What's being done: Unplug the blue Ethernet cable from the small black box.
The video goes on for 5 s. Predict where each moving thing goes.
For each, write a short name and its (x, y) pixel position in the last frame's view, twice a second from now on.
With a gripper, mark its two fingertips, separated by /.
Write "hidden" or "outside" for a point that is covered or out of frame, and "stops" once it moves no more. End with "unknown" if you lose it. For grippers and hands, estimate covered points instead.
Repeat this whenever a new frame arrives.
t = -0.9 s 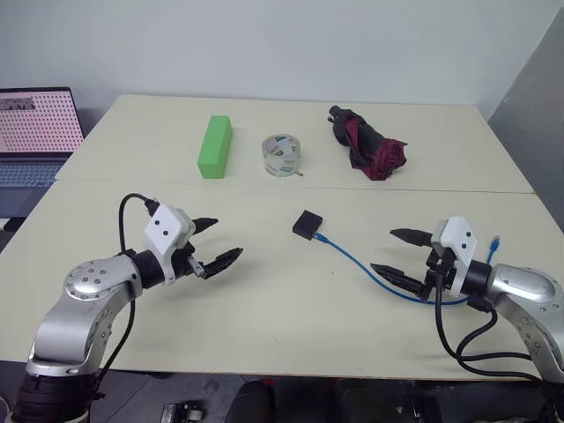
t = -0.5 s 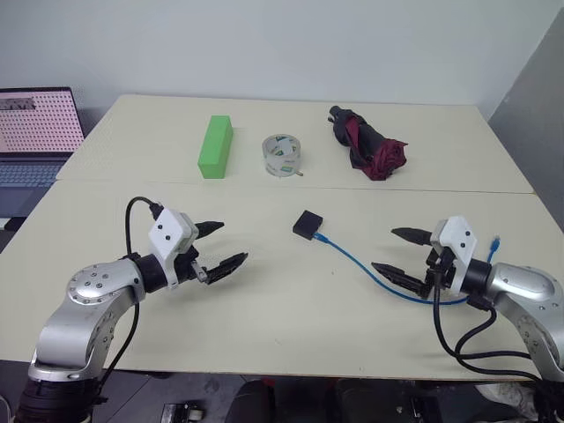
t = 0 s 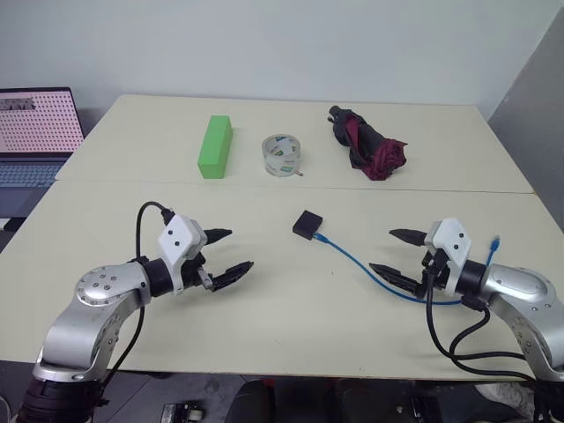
small black box: (308, 225) (308, 225) (306, 225) (298, 229) (288, 237) (279, 244) (279, 247) (283, 254) (287, 258) stops
left gripper: (233, 232)/(254, 263) (256, 238)/(270, 273) (256, 240)/(270, 275) (259, 243)/(272, 272) (272, 244)/(281, 262) (285, 246)/(290, 253) (283, 246)/(286, 249) (285, 253)/(287, 256) (289, 258)/(292, 262) stops
right gripper: (389, 232)/(368, 263) (353, 226)/(335, 255) (329, 235)/(320, 248) (316, 238)/(314, 243) (311, 239)/(311, 246) (306, 241)/(308, 249) (306, 242)/(308, 250) (314, 244)/(315, 266) (311, 253)/(311, 276) (308, 256)/(306, 275) (305, 262)/(303, 269)

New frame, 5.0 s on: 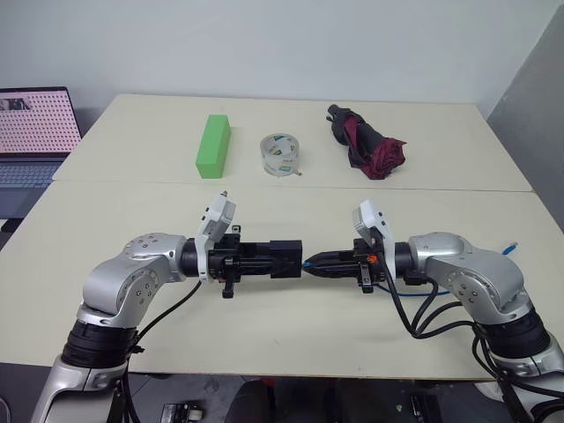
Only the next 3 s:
small black box: (285, 259) (285, 262) (275, 270) (272, 263) (235, 204) (216, 209) (208, 211)
blue Ethernet cable: (412, 280) (412, 281) (423, 285) (458, 274) stops
left gripper: (288, 260)/(291, 263) (288, 263)/(291, 266) (279, 271)/(281, 275) (277, 261)/(280, 264) (236, 201)/(243, 207) (208, 212)/(232, 216) (194, 219)/(227, 225)
right gripper: (305, 262)/(303, 269) (305, 264)/(303, 271) (325, 263)/(324, 270) (373, 226)/(368, 232) (359, 211)/(346, 241) (337, 215)/(326, 249) (329, 217)/(317, 251)

